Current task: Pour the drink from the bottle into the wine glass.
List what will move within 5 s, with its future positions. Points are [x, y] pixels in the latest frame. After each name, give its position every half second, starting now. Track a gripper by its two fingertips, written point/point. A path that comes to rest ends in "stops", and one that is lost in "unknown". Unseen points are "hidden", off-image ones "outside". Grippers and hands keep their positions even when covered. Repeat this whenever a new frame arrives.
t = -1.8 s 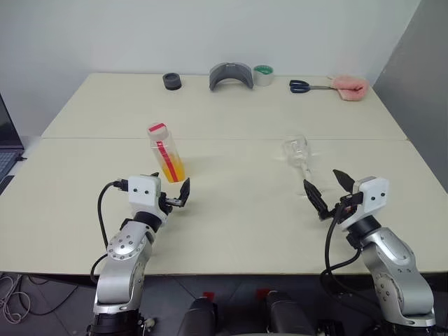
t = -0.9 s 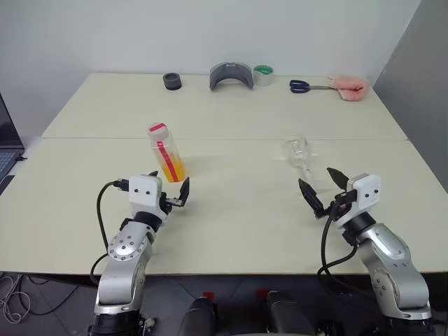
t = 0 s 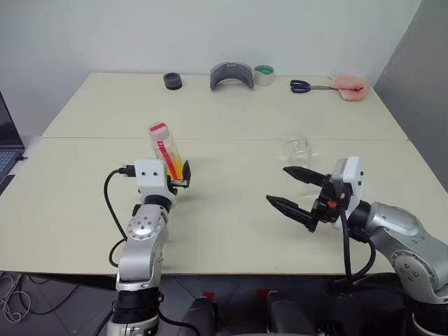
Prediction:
clear bottle of orange drink: [167, 155] [167, 155] [167, 155] [172, 156] [193, 158] [241, 176] [260, 183] [258, 183] [257, 182] stops
bottle cap with red tape: [158, 130] [158, 130] [158, 130] [164, 131] [188, 133] [243, 154] [265, 162] [263, 163] [261, 161] [260, 158] [262, 155]
left gripper: [154, 160]/[187, 160] [150, 147]/[184, 148] [149, 140]/[182, 140] [156, 138]/[184, 138] [182, 139]/[202, 142] [238, 157]/[252, 171] [261, 164]/[272, 183] [259, 164]/[270, 183] [260, 162]/[270, 182] [262, 160]/[270, 180] [265, 161]/[273, 180]
right gripper: [266, 195]/[283, 169] [263, 193]/[280, 167] [262, 194]/[278, 167] [263, 191]/[280, 165] [269, 184]/[287, 160] [257, 177]/[280, 155] [246, 169]/[272, 150] [248, 164]/[263, 151] [256, 170]/[268, 150] [265, 179]/[275, 148] [245, 158]/[272, 138]

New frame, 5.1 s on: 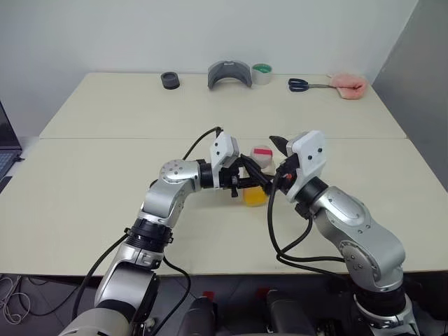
right gripper: [240, 154]/[270, 136] [243, 158]/[259, 143] [252, 169]/[265, 147] [256, 176]/[273, 150] [249, 162]/[269, 146] [245, 156]/[263, 144] [245, 169]/[254, 149] [254, 178]/[267, 148] [252, 166]/[271, 141] [253, 160]/[277, 138] [260, 159]/[283, 137]

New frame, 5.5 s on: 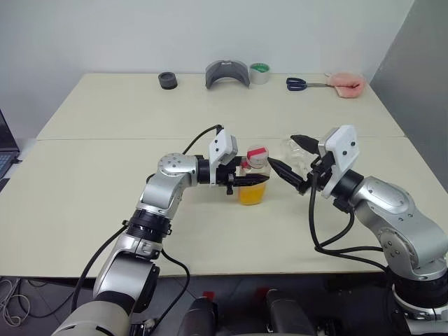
clear bottle of orange drink: [254, 177] [255, 177] [256, 177] [258, 178] [259, 178] [258, 179] [258, 180] [254, 180] [234, 162] [184, 146] [153, 141]
bottle cap with red tape: [257, 155] [258, 155] [260, 155] [261, 155] [262, 155] [261, 155] [264, 151] [322, 175] [352, 196] hidden hidden
left gripper: [262, 158]/[270, 178] [263, 158]/[271, 178] [264, 158]/[272, 178] [266, 159]/[273, 179] [266, 159]/[274, 179] [266, 160]/[273, 180] [267, 161]/[274, 181] [263, 160]/[270, 180] [235, 142]/[249, 157] [177, 128]/[196, 133] [140, 125]/[160, 126]
right gripper: [267, 158]/[290, 136] [268, 163]/[290, 142] [269, 172]/[289, 147] [262, 174]/[281, 146] [253, 168]/[271, 141] [251, 163]/[263, 144] [253, 156]/[266, 142] [310, 175]/[325, 167] [329, 189]/[350, 178] [266, 184]/[286, 162] [213, 173]/[230, 146]

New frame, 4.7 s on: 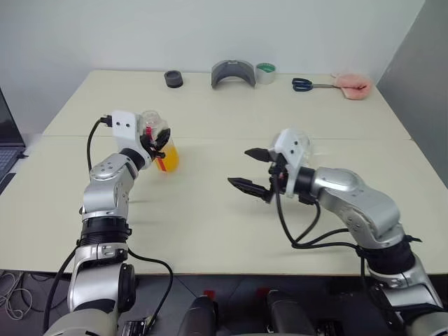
clear bottle of orange drink: [160, 143] [152, 142] [150, 142] [149, 142] [150, 142] [147, 143] [146, 143] [146, 143] [148, 143] [150, 143] [156, 143]
clear wine glass: [302, 161] [300, 161] [299, 160] [299, 160] [299, 161] [298, 161] [296, 156] [287, 137] [282, 142] [279, 154] [282, 163]
left gripper: [149, 126]/[169, 128] [138, 128]/[163, 129] [134, 143]/[166, 145] [142, 168]/[172, 174] [201, 177]/[218, 201] [229, 179]/[237, 211] [232, 181]/[240, 213] [232, 181]/[240, 214] [231, 181]/[238, 214] [231, 185]/[235, 219] [229, 186]/[232, 219]
right gripper: [227, 178]/[244, 152] [210, 172]/[227, 145] [211, 178]/[228, 151] [236, 183]/[255, 160] [286, 154]/[311, 141] [288, 170]/[305, 158] [290, 170]/[299, 163] [281, 153]/[289, 146] [276, 159]/[283, 156] [275, 173]/[283, 170] [279, 183]/[287, 179]

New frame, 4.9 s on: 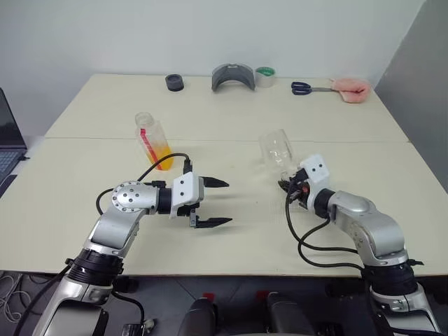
clear bottle of orange drink: [155, 143] [160, 144] [147, 146] [145, 146] [146, 146] [146, 147] [141, 147] [141, 148] [141, 147] [142, 147] [147, 145]
bottle cap with red tape: hidden [361, 209] [351, 203] [350, 202] [351, 203] [350, 203] [348, 201] [347, 200] [348, 201] [349, 201] [352, 203]
clear wine glass: [280, 162] [290, 169] [265, 140] [261, 144] [261, 153] [265, 161] [239, 150] [233, 149] [234, 150] [235, 151] [239, 152]
left gripper: [230, 186]/[232, 219] [229, 186]/[232, 220] [222, 172]/[230, 203] [204, 170]/[214, 199] [202, 170]/[212, 199] [203, 176]/[212, 206] [189, 164]/[206, 187] [182, 151]/[204, 172] [184, 147]/[207, 169] [180, 151]/[204, 171] [156, 156]/[184, 169]
right gripper: [278, 181]/[286, 178] [285, 188]/[293, 186] [258, 156]/[265, 155] [253, 159]/[261, 158] [253, 167]/[262, 167] [253, 175]/[264, 174] [232, 165]/[242, 163] [224, 167]/[235, 163] [224, 175]/[241, 164] [228, 188]/[246, 171] [231, 195]/[249, 173]

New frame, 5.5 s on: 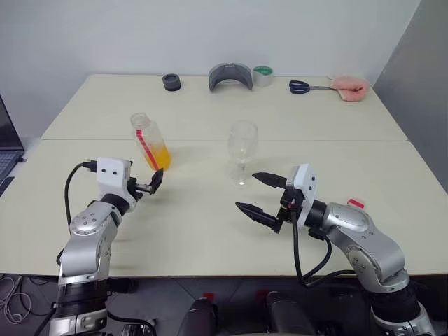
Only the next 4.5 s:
clear bottle of orange drink: [151, 144] [152, 143] [155, 143] [159, 142] [193, 118] [211, 110] [217, 101] [220, 91] [216, 90] [218, 81]
left gripper: [132, 162]/[163, 168] [134, 151]/[163, 156] [139, 144]/[165, 148] [147, 137]/[169, 141] [188, 107]/[207, 122] [215, 93]/[218, 116] [223, 86]/[219, 111] [224, 77]/[219, 102] [220, 76]/[215, 102] [222, 64]/[217, 92]
right gripper: [235, 202]/[252, 174] [233, 203]/[249, 174] [233, 202]/[250, 173] [235, 200]/[253, 171] [252, 173]/[275, 149] [278, 167]/[299, 140] [286, 167]/[306, 141] [281, 169]/[302, 144] [279, 172]/[300, 146] [279, 171]/[300, 147]

